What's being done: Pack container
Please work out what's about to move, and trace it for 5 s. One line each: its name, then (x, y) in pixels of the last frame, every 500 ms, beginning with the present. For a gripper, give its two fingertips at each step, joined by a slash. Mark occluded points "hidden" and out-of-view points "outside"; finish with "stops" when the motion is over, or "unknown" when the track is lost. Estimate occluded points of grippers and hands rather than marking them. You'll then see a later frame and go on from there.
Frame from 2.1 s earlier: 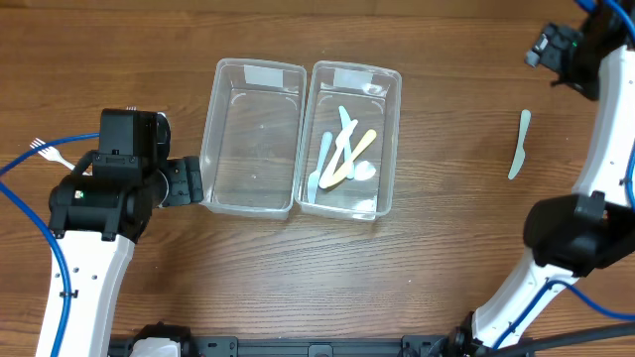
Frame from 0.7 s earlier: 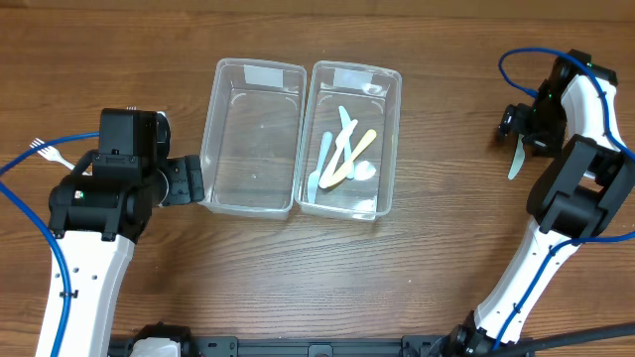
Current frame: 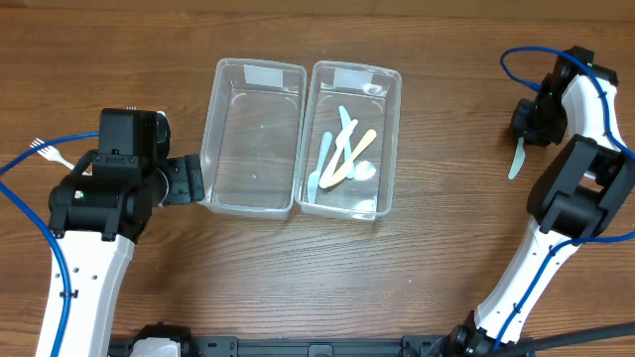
teal plastic knife: (520, 145) (520, 143) (483, 94) (436, 69) (361, 136) (354, 154) stops
robot's left gripper: (143, 180)/(194, 174) (143, 180)/(194, 174) (143, 180)/(194, 174) (139, 180)/(197, 173) (139, 180)/(197, 173) (139, 185)/(197, 178) (112, 176)/(178, 171) (72, 184)/(139, 172) (76, 165)/(139, 158) (92, 163)/(145, 160) (117, 176)/(161, 173)
robot's right gripper: (514, 137)/(525, 142) (519, 138)/(522, 139) (521, 131)/(524, 132) (423, 58)/(424, 58) (362, 127)/(362, 127) (350, 127)/(367, 126) (479, 41)/(516, 51) (535, 103)/(564, 123) (506, 160)/(544, 187) (469, 193)/(505, 217) (469, 193)/(505, 216)

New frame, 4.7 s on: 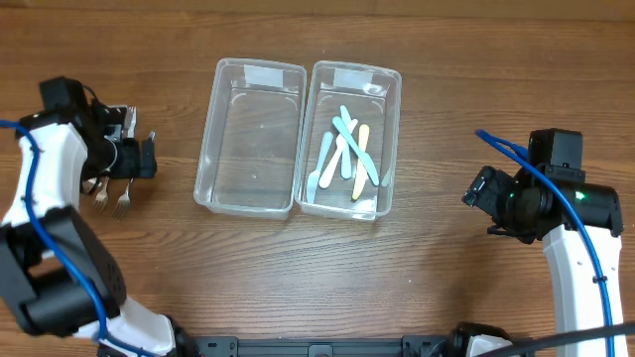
metal fork: (134, 178) (134, 178) (135, 178) (137, 178) (138, 178) (140, 167) hidden hidden (263, 147) stops
robot's left gripper: (107, 169)/(154, 167) (120, 179)/(163, 176) (123, 183)/(159, 180) (134, 185)/(145, 183) (139, 184)/(140, 184) (141, 173)/(141, 173) (204, 110)/(204, 110) (253, 134)/(263, 136) (193, 76)/(231, 82) (92, 101)/(135, 93) (127, 127)/(163, 121)

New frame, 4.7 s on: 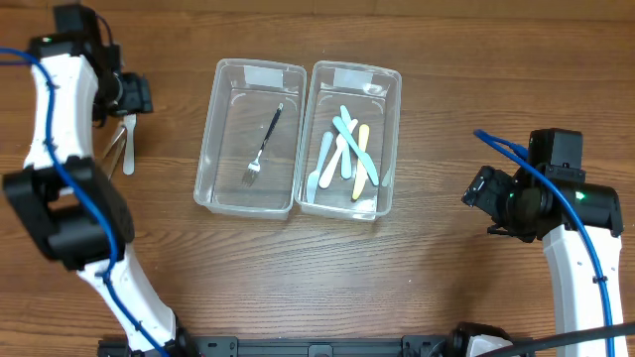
pale blue plastic fork: (130, 141) (130, 141) (130, 141) (130, 141) (132, 141) (136, 140) (140, 140) (133, 127) (223, 108) (249, 143) (231, 146)
robot's left gripper: (107, 114)/(147, 107) (127, 123)/(163, 118) (121, 118)/(157, 112) (124, 121)/(159, 115) (130, 121)/(153, 118) (135, 121)/(148, 119) (137, 121)/(146, 120) (131, 110)/(140, 109) (233, 71)/(243, 73) (259, 121)/(268, 123) (204, 84)/(246, 93)

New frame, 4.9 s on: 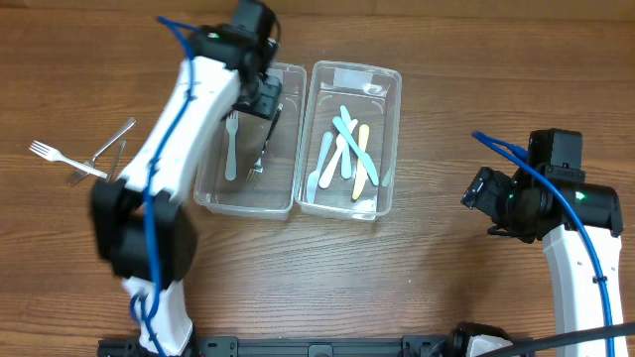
metal fork: (111, 178) (111, 178) (111, 178) (111, 178) (111, 178) (117, 177) (125, 175) (132, 156) (192, 125) (250, 138) (270, 159)
robot's left gripper: (236, 98)/(267, 107) (66, 121)/(125, 108) (105, 186)/(154, 175) (97, 172)/(145, 166) (103, 179)/(149, 174) (109, 180)/(148, 175) (126, 177)/(130, 176) (131, 181)/(132, 181) (190, 108)/(190, 108) (264, 137)/(264, 137) (239, 115)/(271, 129)

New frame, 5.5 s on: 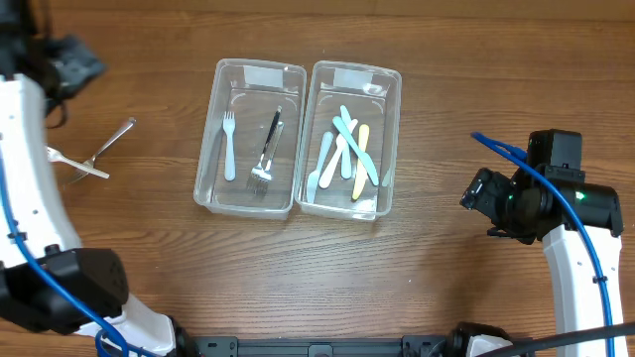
white plastic fork: (68, 161) (68, 161) (68, 161) (68, 161) (69, 162) (69, 165) (131, 157) (215, 145) (266, 137) stops
robot's left gripper: (56, 108)/(102, 68) (13, 159)/(40, 113) (50, 178)/(74, 139) (60, 183)/(83, 146) (68, 171)/(76, 159) (73, 167)/(73, 166) (72, 160)/(72, 160) (138, 76)/(142, 75) (260, 100)/(261, 100) (220, 87)/(224, 88) (58, 96)/(86, 98)

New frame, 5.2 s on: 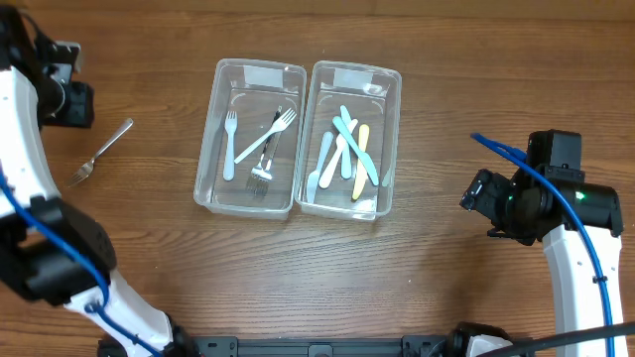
metal fork: (99, 154) (103, 156) (106, 157) (106, 157) (103, 127) (174, 113) (250, 131) (257, 142) (251, 145) (245, 148) (245, 148)
robot's left gripper: (65, 117)/(94, 118) (96, 148)/(118, 148) (101, 159)/(116, 159) (107, 163)/(108, 163) (100, 149)/(101, 148) (187, 86)/(187, 86) (258, 123)/(258, 123) (243, 130)/(270, 134) (147, 89)/(196, 92) (90, 130)/(134, 121) (101, 150)/(141, 140)
robot's right gripper: (466, 197)/(503, 219) (466, 196)/(503, 217) (466, 196)/(503, 217) (466, 196)/(503, 217) (466, 191)/(504, 212) (468, 181)/(505, 203) (467, 183)/(505, 204) (468, 181)/(505, 202) (452, 166)/(488, 179) (428, 142)/(465, 148) (398, 152)/(433, 151)

